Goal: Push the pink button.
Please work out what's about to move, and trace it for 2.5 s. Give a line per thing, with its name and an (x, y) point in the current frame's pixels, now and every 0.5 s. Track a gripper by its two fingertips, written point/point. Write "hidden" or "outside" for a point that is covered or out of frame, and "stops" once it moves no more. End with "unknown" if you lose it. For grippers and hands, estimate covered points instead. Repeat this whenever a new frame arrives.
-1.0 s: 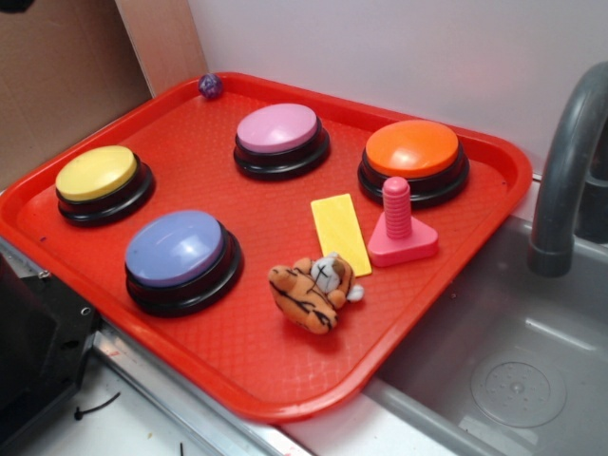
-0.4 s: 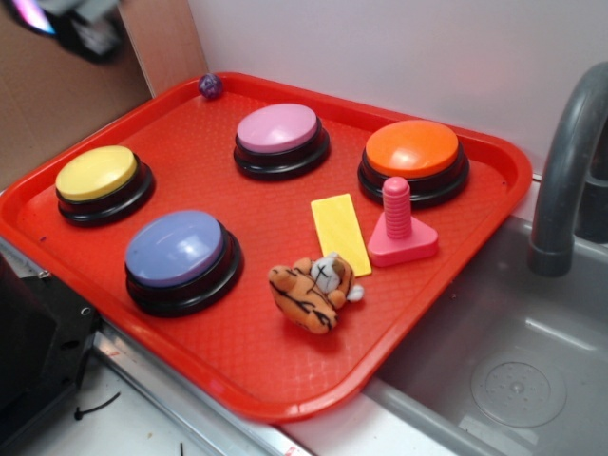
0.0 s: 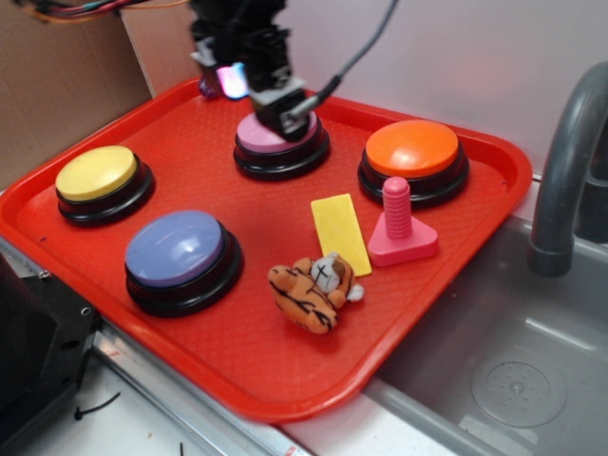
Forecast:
robot's right gripper: (236, 101)/(282, 130) (260, 82)/(304, 100) (251, 111)/(291, 131) (257, 117)/(297, 140) (237, 107)/(278, 127) (222, 74)/(267, 92)

